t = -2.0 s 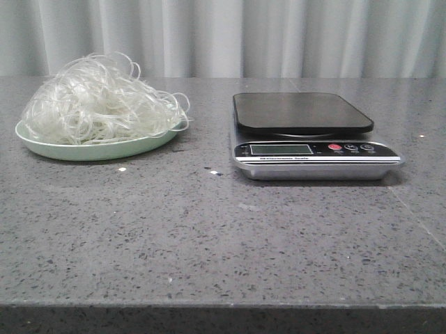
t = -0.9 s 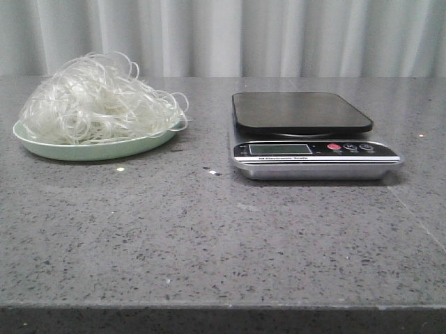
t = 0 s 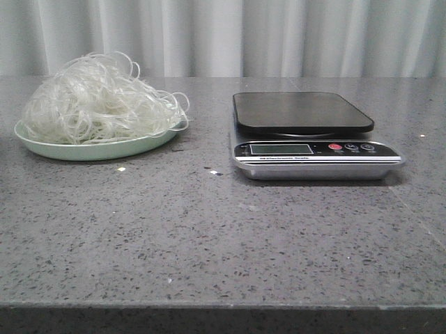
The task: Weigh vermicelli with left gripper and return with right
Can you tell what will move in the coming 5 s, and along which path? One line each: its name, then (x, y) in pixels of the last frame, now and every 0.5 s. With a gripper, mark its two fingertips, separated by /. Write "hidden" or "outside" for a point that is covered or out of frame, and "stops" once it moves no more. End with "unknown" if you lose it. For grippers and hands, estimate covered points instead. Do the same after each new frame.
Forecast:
white vermicelli bundle: (102, 104) (103, 107) (103, 109) (113, 77) (127, 36) (222, 9) (315, 42) (315, 71) (316, 83) stops
left gripper: outside outside (109, 109)/(74, 99) outside outside outside (301, 10)/(275, 13) (304, 46)/(269, 42) (303, 45)/(253, 43) (289, 3)/(242, 17) outside

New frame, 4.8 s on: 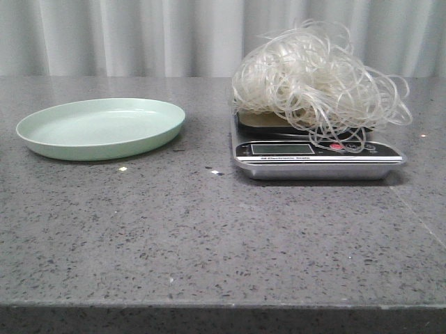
white vermicelli bundle: (316, 81) (316, 81) (316, 81) (316, 81) (316, 81) (315, 85) (314, 91) (314, 91) (328, 25) hidden hidden
right gripper: outside outside outside outside outside outside (263, 93)/(314, 81) (270, 90)/(301, 82) outside outside outside

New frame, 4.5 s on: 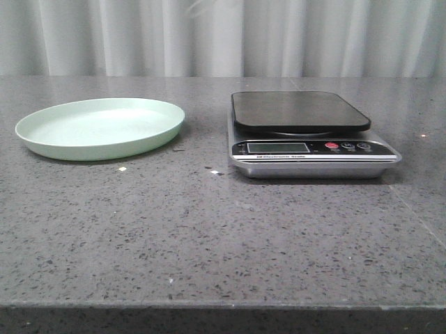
right gripper: outside outside outside (60, 103)/(102, 93) (67, 31)/(114, 27) outside outside outside outside outside outside

